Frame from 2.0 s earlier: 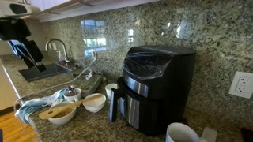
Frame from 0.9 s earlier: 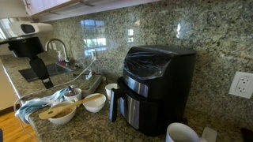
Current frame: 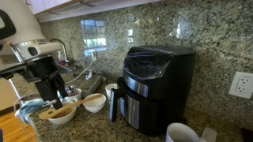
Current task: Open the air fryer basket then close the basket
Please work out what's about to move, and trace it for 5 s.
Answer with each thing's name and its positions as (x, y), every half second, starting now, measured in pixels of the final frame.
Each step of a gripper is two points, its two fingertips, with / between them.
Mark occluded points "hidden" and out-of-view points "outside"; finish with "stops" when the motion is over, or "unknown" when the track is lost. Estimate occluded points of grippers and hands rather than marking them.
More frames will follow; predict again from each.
gripper: (61, 107)/(66, 97) (66, 111)/(70, 101) (75, 128)/(78, 113) (88, 123)/(89, 108) (92, 119)/(92, 105) (92, 120)/(92, 106) (96, 121)/(95, 107) (106, 122)/(104, 108) (115, 126)/(109, 112) (118, 130)/(111, 116) (119, 129)/(112, 115)

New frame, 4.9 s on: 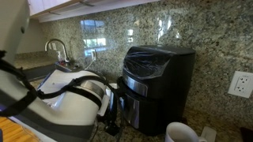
black air fryer basket: (138, 108) (138, 108) (138, 108) (138, 108) (138, 108) (138, 108) (138, 108) (137, 108) (135, 108) (133, 109) (131, 110)
gripper: (119, 130)/(112, 116) (119, 123)/(112, 110) (120, 120)/(112, 107) (118, 118)/(111, 106) (116, 119)/(109, 105) (114, 119)/(108, 106) (113, 116)/(110, 110) (113, 116)/(110, 110) (109, 118)/(106, 112) (103, 122)/(101, 116) (102, 124)/(100, 117)

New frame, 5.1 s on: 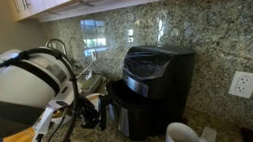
gripper: (101, 124)/(100, 118) (100, 126)/(98, 119) (98, 127)/(97, 120) (97, 129)/(96, 121) (97, 129)/(96, 122) (97, 129)/(96, 122) (98, 129)/(96, 122) (98, 130)/(96, 122) (101, 131)/(99, 124) (104, 128)/(101, 121) (104, 128)/(101, 121)

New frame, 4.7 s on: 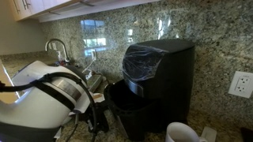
black air fryer basket: (130, 110) (130, 110) (130, 110) (132, 109) (136, 107) (138, 106) (143, 105) (145, 105) (147, 105) stops
black air fryer body: (159, 84) (160, 84) (161, 84) (163, 85) (166, 87) stops
gripper: (104, 128)/(101, 121) (103, 128)/(101, 121) (103, 127)/(101, 120) (104, 123)/(102, 117) (110, 116)/(108, 110) (111, 115)/(109, 109) (117, 112)/(114, 107) (122, 111)/(119, 105) (125, 110)/(120, 103) (129, 111)/(121, 98) (124, 114)/(118, 100)

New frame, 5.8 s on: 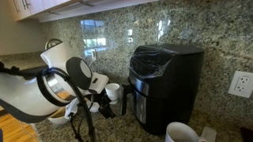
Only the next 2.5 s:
gripper: (114, 116)/(109, 102) (108, 114)/(104, 101) (107, 113)/(104, 99) (108, 111)/(104, 98) (110, 108)/(106, 95) (110, 106)/(106, 95)

